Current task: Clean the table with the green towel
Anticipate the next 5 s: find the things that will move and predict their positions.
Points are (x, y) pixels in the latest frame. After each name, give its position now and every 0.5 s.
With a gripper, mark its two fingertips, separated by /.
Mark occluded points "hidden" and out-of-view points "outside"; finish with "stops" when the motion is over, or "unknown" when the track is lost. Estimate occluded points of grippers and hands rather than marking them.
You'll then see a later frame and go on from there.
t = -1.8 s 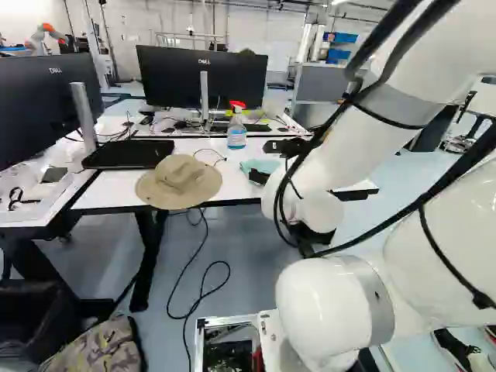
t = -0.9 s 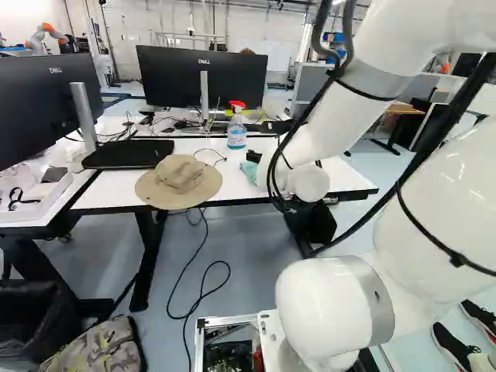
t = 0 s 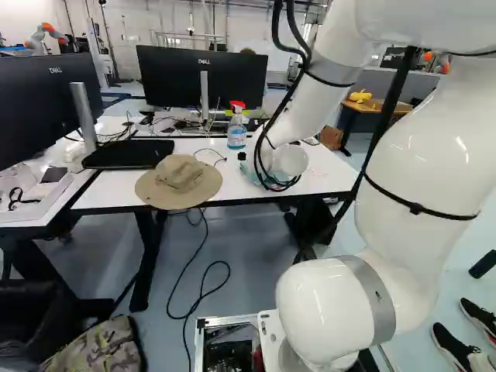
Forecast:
green towel: (262, 171) (262, 171) (262, 171) (264, 171) (266, 170) (271, 168) (283, 164) (296, 166) (308, 169) (317, 172) (315, 174)
robot's right gripper: (243, 156)/(272, 156) (245, 171)/(274, 171) (247, 171)/(276, 172) (251, 169)/(278, 170) (261, 170)/(267, 170) (266, 163)/(271, 163) (277, 157)/(282, 158) (289, 158)/(293, 159) (301, 160)/(306, 161) (310, 163)/(315, 164) (309, 168)/(313, 169)

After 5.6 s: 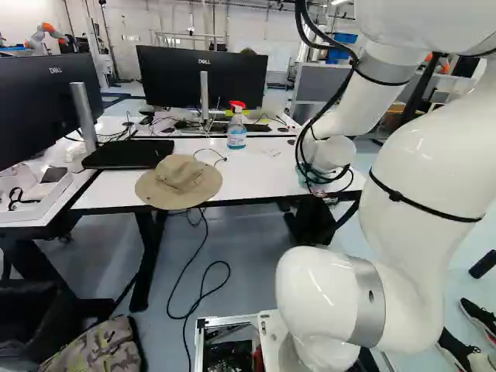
green towel: (314, 176) (315, 177) (321, 175) (327, 172) (323, 169) (313, 168) (303, 166) (305, 170) (314, 172) (315, 171) (313, 168)
robot's right gripper: (308, 171)/(313, 173) (307, 175)/(312, 177) (315, 174)/(320, 175) (324, 172)/(328, 173) (317, 167)/(322, 168) (306, 164)/(311, 165) (297, 164)/(301, 165) (298, 169)/(303, 170) (308, 171)/(313, 173) (318, 171)/(323, 172) (315, 166)/(320, 167)

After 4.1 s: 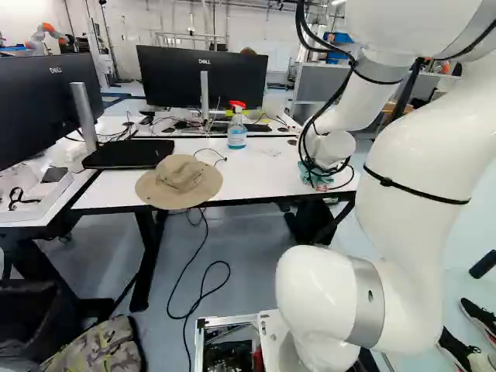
green towel: (315, 173) (314, 170) (313, 168) (311, 166) (308, 170) (314, 174) (322, 174) (323, 170) (316, 167) (305, 166) (297, 166)
robot's right gripper: (311, 171)/(315, 173) (319, 170)/(324, 172) (314, 165)/(318, 166) (305, 165)/(309, 165) (301, 169)/(305, 170) (308, 173)/(313, 174) (318, 172)/(323, 174) (319, 166)/(324, 168) (310, 161)/(315, 162) (300, 161)/(305, 162) (291, 161)/(296, 162)

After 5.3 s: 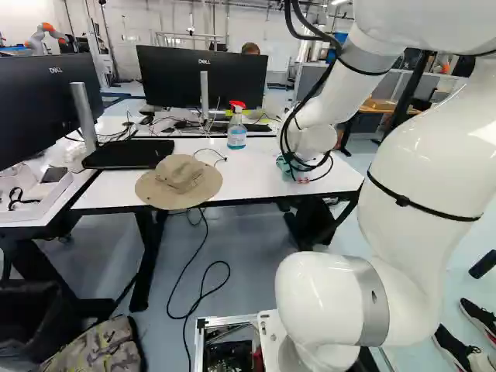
green towel: (294, 167) (293, 167) (293, 168) (293, 168) (287, 169) (285, 168) (283, 161) (278, 155) (273, 150) (272, 148) (272, 146)
robot's right gripper: (288, 161)/(293, 162) (293, 162)/(297, 163) (296, 163)/(300, 165) (290, 163)/(294, 165) (281, 163)/(286, 165) (281, 163)/(285, 165) (279, 155)/(283, 157) (276, 150)/(280, 152) (269, 144)/(273, 145) (264, 141)/(268, 141) (269, 141)/(273, 141)

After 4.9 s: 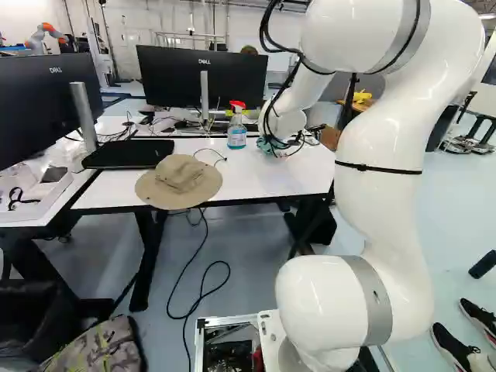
green towel: (271, 146) (273, 149) (276, 152) (278, 155) (278, 155) (278, 155) (283, 153) (285, 150) (280, 150) (274, 151) (268, 151)
robot's right gripper: (267, 141)/(271, 141) (275, 143)/(279, 143) (275, 148)/(279, 148) (274, 153)/(278, 153) (274, 155)/(278, 155) (274, 156)/(278, 156) (279, 153)/(283, 153) (282, 150)/(286, 150) (274, 147)/(278, 147) (267, 148)/(270, 148) (263, 151)/(267, 151)

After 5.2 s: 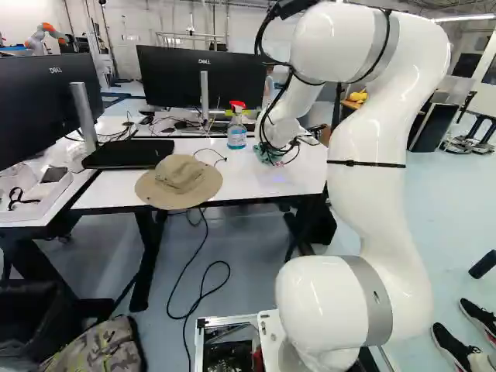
green towel: (268, 153) (277, 156) (286, 157) (294, 156) (293, 153) (286, 151) (277, 150) (269, 150) (272, 152) (275, 154) (279, 155)
robot's right gripper: (264, 153)/(268, 153) (273, 156)/(277, 156) (283, 158)/(287, 158) (291, 156)/(295, 157) (290, 152)/(293, 153) (281, 149)/(285, 150) (272, 148)/(275, 148) (263, 149)/(267, 149) (261, 152)/(265, 152) (268, 155)/(272, 155) (277, 154)/(280, 154)

